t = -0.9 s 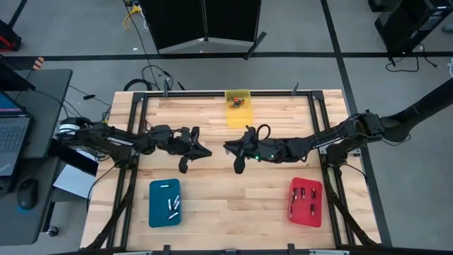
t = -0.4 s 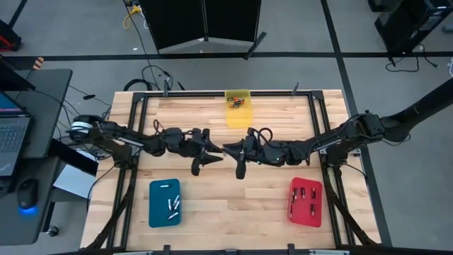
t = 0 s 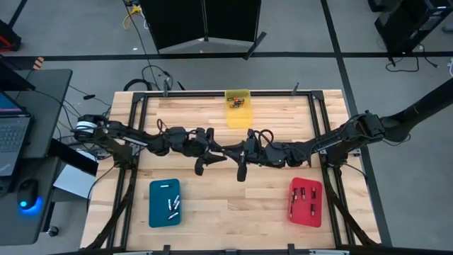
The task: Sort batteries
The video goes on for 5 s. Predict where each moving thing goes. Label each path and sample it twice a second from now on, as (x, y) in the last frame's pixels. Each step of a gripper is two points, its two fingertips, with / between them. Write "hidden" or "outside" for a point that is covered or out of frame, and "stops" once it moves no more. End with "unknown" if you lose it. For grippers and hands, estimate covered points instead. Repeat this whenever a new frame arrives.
silver and black battery: (224, 152) (225, 152) (210, 157) hidden hidden hidden hidden hidden hidden hidden hidden
robot's left gripper: (228, 152)/(227, 159) (228, 154)/(228, 157) (213, 157)/(213, 160) (183, 178)/(182, 180) (157, 190)/(157, 192) (164, 192)/(164, 195) (167, 190)/(167, 192) (166, 190)/(165, 193) (165, 191)/(164, 195) (172, 189)/(172, 189) (185, 182)/(184, 182)
robot's right gripper: (222, 150)/(223, 148) (222, 150)/(223, 146) (224, 144)/(229, 135) (228, 141)/(228, 140) (228, 141)/(228, 141) (228, 140)/(228, 140) (228, 140)/(228, 140) (228, 140)/(228, 140) (228, 140)/(228, 140) (226, 146)/(226, 146) (225, 152)/(225, 152)

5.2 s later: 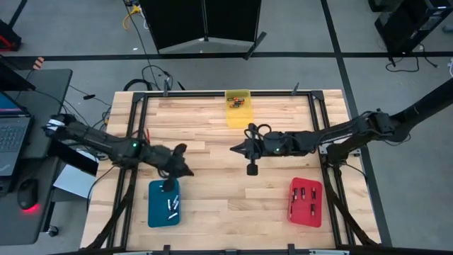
robot's left gripper: (192, 176)/(192, 176) (198, 160)/(198, 160) (190, 152)/(190, 153) (187, 144)/(187, 144) (178, 141)/(178, 141) (177, 139)/(177, 139) stops
robot's right gripper: (230, 150)/(230, 149) (240, 145)/(240, 144) (258, 141)/(258, 141) (267, 136)/(267, 136) (277, 136)/(277, 136) (287, 132)/(287, 132) (285, 125)/(285, 125) (286, 122)/(287, 121) stops

